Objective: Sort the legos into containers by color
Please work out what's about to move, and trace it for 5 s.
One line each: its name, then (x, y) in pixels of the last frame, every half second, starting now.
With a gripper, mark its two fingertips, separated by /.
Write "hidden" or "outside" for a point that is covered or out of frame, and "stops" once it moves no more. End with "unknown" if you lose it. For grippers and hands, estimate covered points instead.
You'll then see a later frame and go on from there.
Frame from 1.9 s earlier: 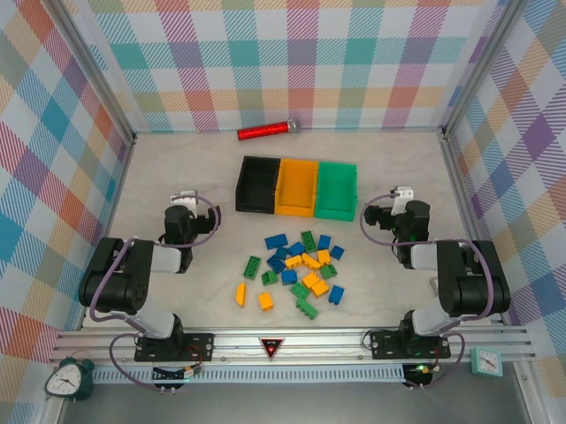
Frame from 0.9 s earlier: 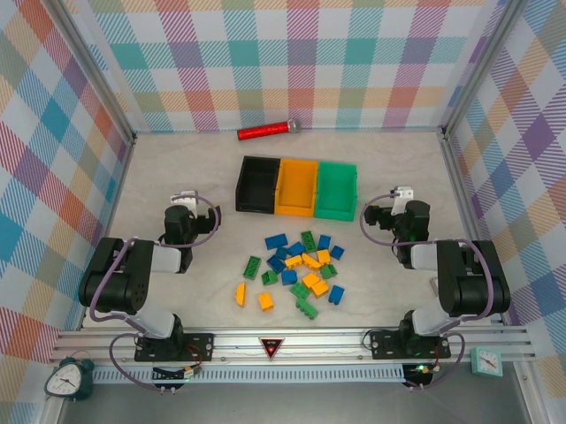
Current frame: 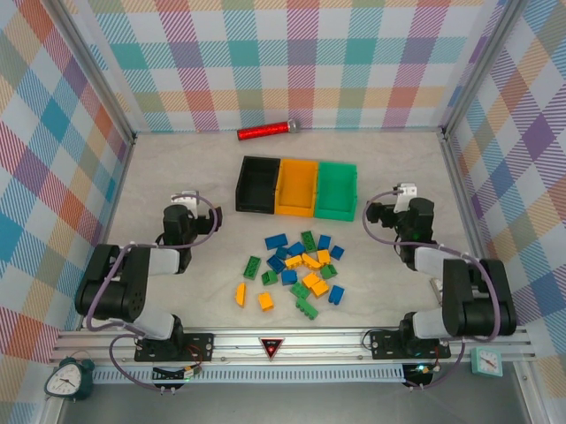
long blue brick: (276, 241) (276, 241) (276, 241) (276, 241) (274, 242) (271, 243) (262, 247) (257, 249) (258, 243) (259, 215) (260, 187)
long green brick: (252, 267) (252, 267) (252, 267) (252, 267) (252, 267) (252, 268) (252, 275) stops
curved yellow brick: (241, 294) (241, 294) (241, 294) (241, 294) (241, 294) (239, 295) (230, 301) (225, 305) stops
robot's left gripper: (185, 208)/(214, 207) (187, 190)/(215, 184) (246, 230)/(272, 231) (261, 236)/(288, 240) (261, 238)/(288, 244) (265, 239)/(283, 243) (260, 208)/(279, 211) (239, 244)/(265, 247) (247, 248)/(270, 249) (251, 231)/(269, 233) (243, 179)/(271, 179)
robot's right gripper: (373, 201)/(402, 200) (372, 189)/(397, 194) (351, 206)/(378, 210) stops

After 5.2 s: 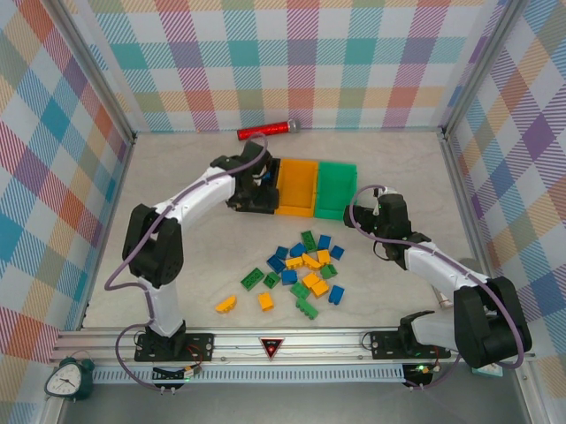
small blue brick: (297, 250) (297, 250) (297, 250) (296, 250) (293, 250) hidden hidden hidden hidden (258, 183) (258, 183)
robot's left gripper: (245, 203)/(272, 205) (264, 242)/(287, 250) (285, 245)/(302, 253) (288, 244)/(304, 252) (283, 247)/(297, 255) (284, 246)/(293, 250) (258, 199)/(268, 201) (249, 202)/(269, 203) (236, 249)/(257, 253) (218, 280)/(241, 281) (219, 303)/(242, 305)

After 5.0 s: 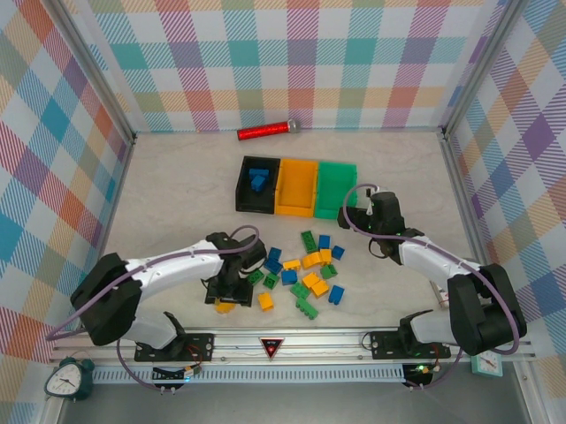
curved yellow brick: (225, 305) (234, 314) (241, 305) (265, 267) (310, 200) (337, 185) (341, 184) (341, 184) (341, 184) hidden hidden
small blue brick: (324, 242) (324, 242) (324, 242) (324, 242) (324, 242) (324, 242) (324, 242) (324, 242) (318, 237) (287, 214) (256, 190)
robot's left gripper: (219, 303)/(242, 305) (223, 305)/(238, 308) (234, 305)/(239, 306) (260, 261)/(264, 262) (309, 181)/(313, 181) (318, 169)/(338, 171) (277, 185)/(299, 182) (268, 193)/(288, 190) (247, 186)/(268, 183) (226, 191)/(246, 185) (216, 197)/(237, 190)
robot's right gripper: (343, 213)/(371, 216) (344, 213)/(372, 217) (344, 214)/(372, 217) (344, 214)/(372, 217) (346, 213)/(375, 216) (349, 208)/(377, 212) (331, 215)/(357, 215) (314, 232)/(334, 231) (316, 240)/(327, 240) (302, 210)/(311, 210) (248, 176)/(266, 172)

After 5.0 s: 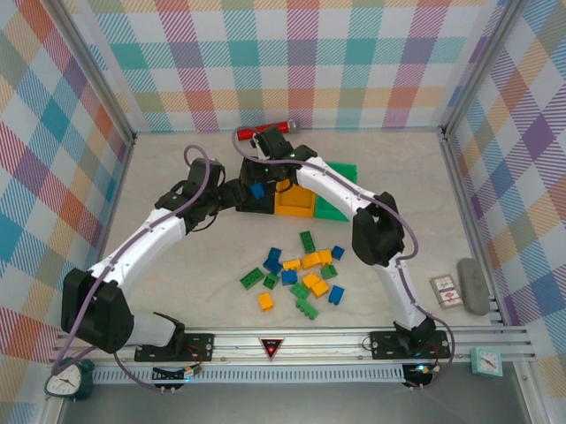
long green brick: (307, 242) (307, 242) (307, 242) (305, 238) hidden hidden hidden (306, 195) stops
small yellow brick: (325, 256) (325, 256) (325, 256) (325, 256) (325, 256) (325, 256) (325, 256) (324, 255) (320, 252) (315, 248) (312, 245)
robot's left gripper: (217, 197)/(237, 190) (208, 196)/(229, 189) (215, 197)/(235, 191) (217, 199)/(237, 193) (217, 198)/(237, 192) (210, 192)/(231, 185) (222, 196)/(242, 188) (231, 194)/(250, 185) (228, 191)/(247, 183) (225, 194)/(244, 186) (222, 194)/(241, 186)
robot's right gripper: (248, 176)/(266, 172) (265, 207)/(284, 201) (296, 241)/(316, 234) (299, 242)/(309, 239) (280, 189)/(292, 185) (288, 216)/(304, 210) (318, 247)/(335, 243) (335, 261)/(352, 258) (324, 250)/(340, 247) (327, 249)/(341, 247) (330, 254)/(344, 252)

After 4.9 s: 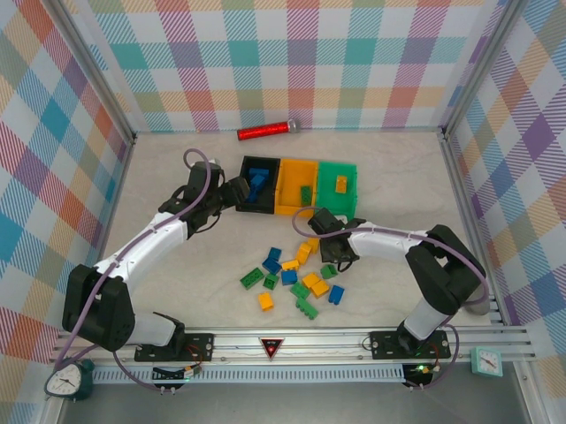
robot's left gripper: (221, 194)/(241, 186) (220, 193)/(240, 185) (213, 193)/(233, 185) (203, 197)/(224, 188) (200, 202)/(224, 194) (222, 212)/(245, 206) (230, 230)/(252, 227) (254, 245)/(275, 247) (265, 248)/(283, 252) (271, 251)/(277, 252) (250, 202)/(257, 202)
robot's right gripper: (330, 253)/(344, 252) (329, 254)/(338, 253) (311, 228)/(319, 228) (261, 176)/(270, 175) (253, 184)/(272, 178) (286, 210)/(305, 202) (303, 217)/(323, 209) (305, 219)/(324, 212) (306, 216)/(326, 210) stops

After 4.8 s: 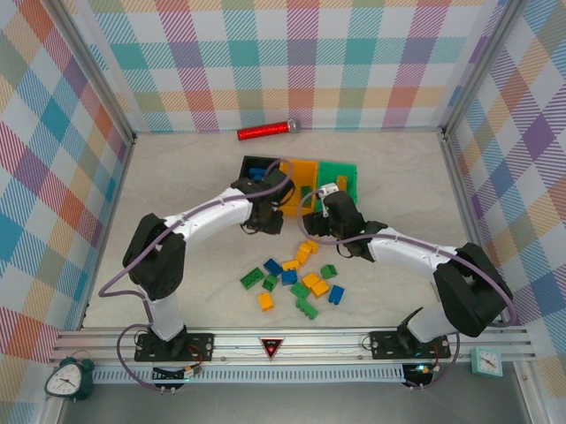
curved yellow brick: (303, 254) (303, 254) (303, 254) (303, 254) (303, 254) hidden hidden hidden hidden (329, 187) (329, 187)
robot's left gripper: (263, 226)/(270, 227) (243, 175)/(257, 174) (245, 201)/(265, 199) (264, 244)/(282, 248) (288, 247)/(306, 255) (299, 249)/(315, 258) (301, 250)/(309, 255) (311, 205)/(321, 209) (316, 170)/(335, 176) (297, 214)/(316, 219) (305, 236)/(322, 244)
robot's right gripper: (308, 216)/(329, 210) (309, 216)/(329, 209) (309, 216)/(330, 210) (310, 214)/(331, 209) (338, 208)/(359, 211) (342, 206)/(363, 210) (342, 207)/(362, 211) (351, 203)/(372, 209) (362, 205)/(381, 213) (360, 204)/(379, 213) (358, 206)/(377, 214)

